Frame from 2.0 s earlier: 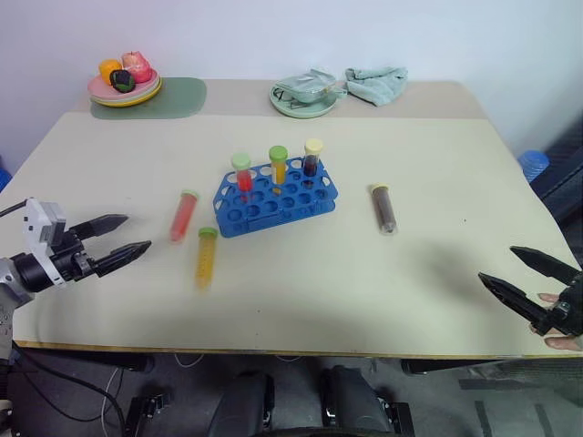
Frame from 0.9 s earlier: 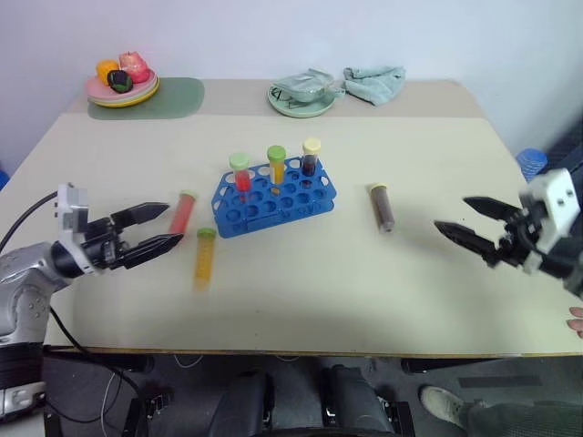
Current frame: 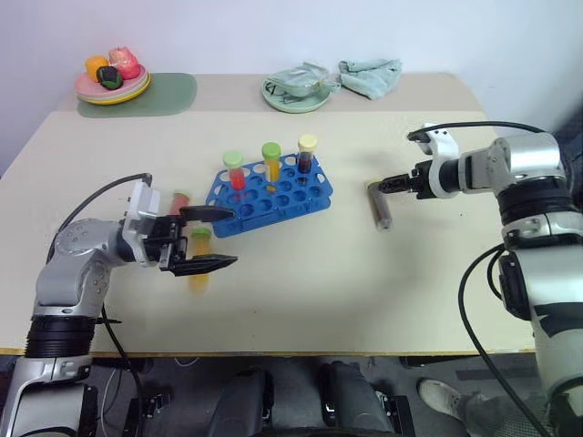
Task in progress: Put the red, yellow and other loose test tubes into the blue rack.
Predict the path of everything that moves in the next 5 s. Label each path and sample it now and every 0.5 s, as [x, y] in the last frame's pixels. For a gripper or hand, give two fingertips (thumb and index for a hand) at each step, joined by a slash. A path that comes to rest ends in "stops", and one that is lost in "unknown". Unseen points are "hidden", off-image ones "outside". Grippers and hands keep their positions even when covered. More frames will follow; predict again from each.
dark brown test tube with cream cap: [379, 205] [373, 204] [352, 182] [332, 161] [318, 147] [307, 159] [309, 164] [309, 168] [309, 179] [313, 181] [319, 182]
red test tube with pale green cap: [176, 217] [176, 217] [173, 217] [170, 217] [168, 218] [167, 219] [166, 221] [166, 222] [165, 222] [172, 219] [179, 217]
left gripper: [235, 212]/[239, 259] [244, 213]/[246, 259] [240, 215]/[243, 258] [235, 217]/[240, 257] [223, 221]/[230, 259] [203, 226]/[213, 264] [191, 221]/[203, 259] [189, 218]/[201, 255] [187, 217]/[202, 251] [176, 221]/[204, 240] [197, 232]/[207, 229]
right gripper: [383, 186]/[377, 187] [364, 194]/[359, 198] [350, 168]/[338, 174] [335, 141]/[317, 150] [325, 126]/[303, 133] [316, 138]/[295, 143] [318, 145]/[298, 148] [321, 151]/[299, 155] [333, 170]/[304, 183] [369, 195]/[345, 228] [394, 221]/[386, 270]
human hand: outside outside outside outside [555, 318]/[542, 302] [554, 317]/[541, 302] [553, 316]/[539, 301] [551, 316]/[538, 301] [550, 315]/[537, 299] [559, 322]/[546, 307] [564, 330]/[551, 314]

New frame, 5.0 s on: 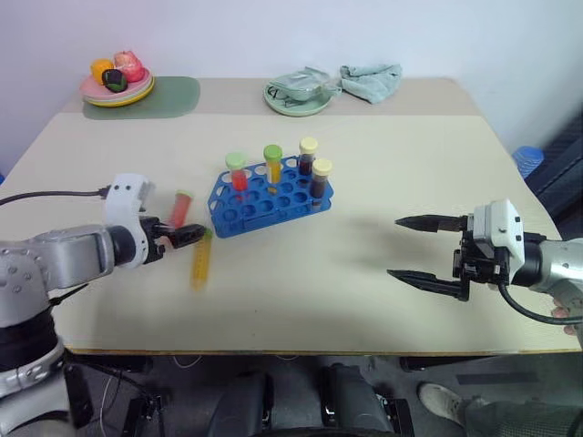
yellow test tube with green cap: [201, 259] [205, 259] [207, 256] [202, 242] [226, 197] [257, 186] [288, 175] [294, 176] [293, 174] [291, 189] [291, 189]
left gripper: [197, 232]/[207, 229] [215, 246]/[221, 246] [217, 244]/[225, 244] [212, 227]/[220, 230] [230, 180]/[241, 188] [256, 171]/[272, 178] [283, 161]/[302, 167] [287, 164]/[306, 169] [287, 161]/[306, 167] [285, 178]/[303, 184] [285, 178]/[311, 192]
right gripper: [394, 221]/[386, 270] [388, 217]/[383, 267] [391, 215]/[383, 265] [393, 207]/[383, 256] [399, 203]/[383, 249] [406, 203]/[385, 248] [413, 202]/[388, 246] [415, 204]/[390, 247] [416, 203]/[390, 245] [415, 202]/[390, 245] [418, 197]/[391, 239]
human hand: [564, 330]/[551, 314] [569, 335]/[557, 320] [573, 339]/[559, 321] [570, 335]/[556, 318] outside outside outside outside outside [569, 337]/[559, 320] [571, 338]/[561, 321]

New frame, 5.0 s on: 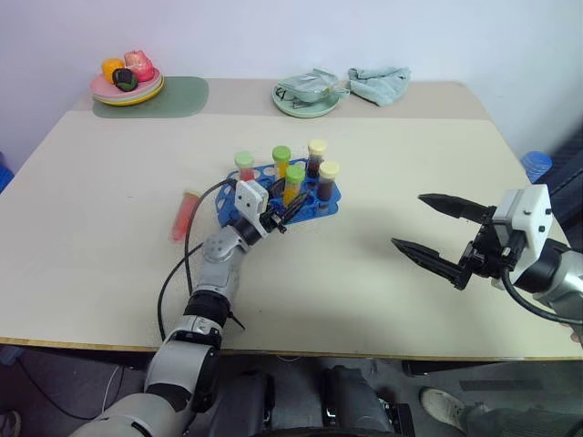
red test tube with pale green cap: [185, 217] [183, 217] [187, 215] [177, 215] [174, 214] [177, 213] [182, 194] [229, 157] [245, 173] [258, 189] [255, 200]
left gripper: [285, 178]/[311, 192] [246, 141]/[272, 157] [173, 168]/[181, 164] [189, 199]/[198, 204] [180, 192]/[188, 194] [185, 195]/[193, 199] [188, 177]/[196, 180] [232, 130]/[246, 137] [243, 151]/[262, 158] [251, 172]/[272, 178] [264, 168]/[292, 193]
right gripper: [418, 197]/[391, 239] [412, 193]/[386, 236] [402, 194]/[380, 236] [402, 203]/[380, 246] [402, 203]/[380, 246] [402, 202]/[379, 244] [402, 206]/[379, 248] [404, 198]/[381, 241] [415, 201]/[389, 242] [424, 205]/[397, 246] [425, 205]/[398, 247]

